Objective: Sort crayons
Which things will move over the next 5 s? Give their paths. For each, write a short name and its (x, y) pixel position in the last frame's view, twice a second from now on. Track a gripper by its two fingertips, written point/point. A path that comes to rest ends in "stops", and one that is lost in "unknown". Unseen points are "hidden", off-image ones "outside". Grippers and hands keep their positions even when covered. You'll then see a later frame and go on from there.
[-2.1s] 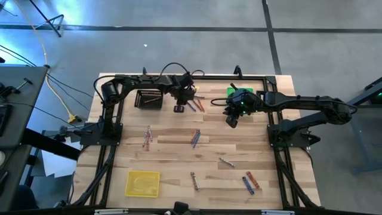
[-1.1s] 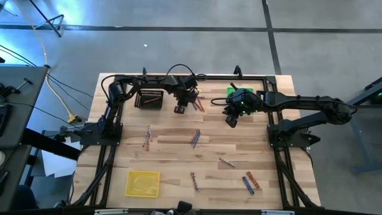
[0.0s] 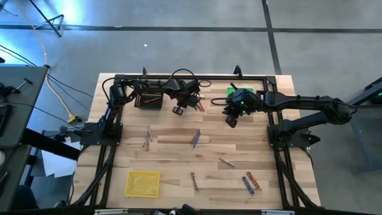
robot's left gripper: (187, 101)/(186, 103) (190, 99)/(189, 101) (192, 99)/(191, 101) (192, 98)/(191, 100) (192, 94)/(192, 96) (192, 97)/(191, 99) (189, 97)/(188, 99) stops

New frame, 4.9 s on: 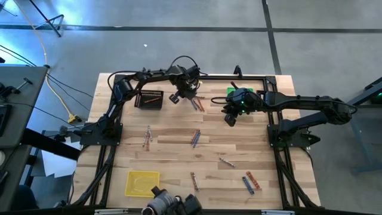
robot's left gripper: (186, 97)/(186, 97) (192, 98)/(192, 98) (192, 99)/(192, 99) (193, 100)/(193, 100) (195, 101)/(195, 101) (187, 94)/(187, 94) (180, 82)/(180, 82) (172, 76)/(172, 76) (171, 79)/(171, 79) (173, 77)/(173, 77) (173, 76)/(173, 76)
robot's right gripper: (222, 111)/(224, 108) (223, 110)/(224, 107) (223, 110)/(224, 107) (223, 108)/(225, 106) (218, 107)/(219, 104) (204, 105)/(205, 103) (193, 102)/(195, 100) (192, 98)/(194, 95) stops

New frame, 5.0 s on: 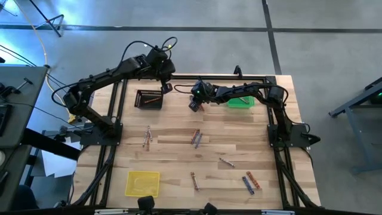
robot's right gripper: (193, 98)/(195, 96) (191, 99)/(192, 97) (192, 96)/(194, 94) (193, 96)/(195, 94) (192, 96)/(194, 94) (192, 96)/(194, 94) (193, 98)/(195, 96) (192, 101)/(194, 99) (188, 103)/(190, 101) (187, 107)/(189, 105) (185, 111)/(187, 108)

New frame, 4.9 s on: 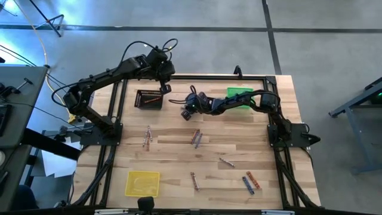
robot's left gripper: (172, 78)/(172, 78) (172, 78)/(172, 78) (172, 78)/(172, 78) (173, 91)/(173, 92) (180, 104)/(180, 108) (187, 114)/(187, 119) (185, 112)/(185, 117) (181, 117)/(181, 118) (178, 112)/(178, 112) (175, 100)/(175, 100) (148, 105)/(148, 105)
robot's right gripper: (186, 110)/(187, 107) (183, 115)/(185, 112) (185, 112)/(186, 109) (199, 99)/(202, 95) (224, 96)/(226, 92) (235, 94)/(237, 90) (235, 94)/(237, 89) (237, 95)/(239, 90) (239, 96)/(241, 92) (225, 87)/(228, 83) (222, 86)/(225, 82)

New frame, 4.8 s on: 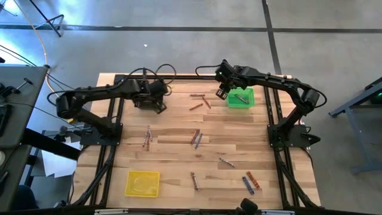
robot's left gripper: (157, 97)/(157, 97) (146, 128)/(146, 128) (139, 170)/(139, 170) (134, 181)/(134, 181) (141, 185)/(141, 186) (141, 183)/(143, 186) (155, 162)/(156, 165) (176, 129)/(177, 132) (188, 107)/(190, 110) (193, 102)/(195, 105) (195, 105)/(196, 107)
robot's right gripper: (223, 86)/(225, 82) (222, 86)/(225, 82) (220, 84)/(223, 80) (219, 83)/(222, 79) (219, 83)/(222, 79) (220, 84)/(223, 80) (220, 84)/(223, 80) (219, 83)/(222, 79) (228, 79)/(232, 76) (232, 77)/(235, 74) (231, 76)/(234, 73)

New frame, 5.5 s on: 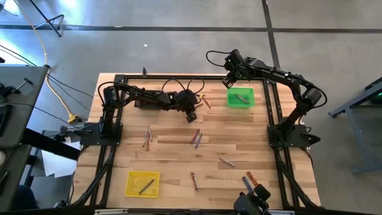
orange crayon: (196, 107) (195, 107) (195, 106) hidden hidden hidden hidden (150, 102) hidden hidden hidden
robot's left gripper: (193, 107)/(194, 109) (192, 110)/(192, 110) (194, 107)/(194, 107) (178, 99)/(178, 99) (151, 97)/(151, 97) (149, 98)/(150, 98) (153, 96)/(156, 98) (163, 90)/(166, 92) (176, 99)/(178, 102) (177, 102)/(179, 106) (177, 102)/(179, 106)
robot's right gripper: (231, 76)/(234, 73) (231, 76)/(234, 73) (231, 76)/(234, 73) (231, 77)/(234, 74) (229, 76)/(232, 73) (228, 76)/(232, 72) (222, 81)/(225, 78) (218, 92)/(220, 88) (206, 96)/(207, 92) (199, 98)/(199, 94) (196, 98)/(196, 94)

